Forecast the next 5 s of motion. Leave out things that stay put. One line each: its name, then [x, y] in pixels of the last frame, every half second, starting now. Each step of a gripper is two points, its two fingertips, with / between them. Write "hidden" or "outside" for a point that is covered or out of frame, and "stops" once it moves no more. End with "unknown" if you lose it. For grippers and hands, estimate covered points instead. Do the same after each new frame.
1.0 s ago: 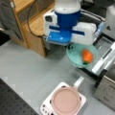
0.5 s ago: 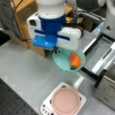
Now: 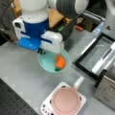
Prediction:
mint green bowl: [54, 59] [44, 66] [40, 70] [39, 72] [38, 74] [38, 76] [39, 78] [38, 77] [37, 76] [37, 76] [37, 77]
orange toy carrot: [60, 63] [50, 69] [46, 73] [45, 75] [44, 77] [45, 79] [46, 80] [45, 79] [43, 78] [43, 78] [43, 79]
gripper: [42, 53]/[42, 53] [32, 59]/[33, 59] [28, 63]/[29, 63] [26, 66]/[27, 67] [26, 68]/[27, 68] [27, 70]/[28, 70] [29, 72]/[30, 72] [27, 70]/[28, 71] [27, 69]/[27, 70] [27, 70]/[27, 70] [27, 71]/[27, 71]

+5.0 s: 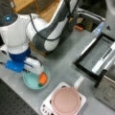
mint green bowl: [37, 77] [36, 79] [34, 80] [33, 81] stops
orange toy carrot: [43, 79] [42, 81] [40, 82] stops
gripper: [27, 71]/[27, 71] [27, 73]/[27, 73] [24, 73]/[30, 76] [21, 71]/[33, 77] [19, 68]/[32, 74] [22, 62]/[35, 69] [31, 52]/[45, 59] [43, 48]/[58, 56] [53, 44]/[69, 52] [55, 42]/[70, 50] [54, 40]/[70, 49]

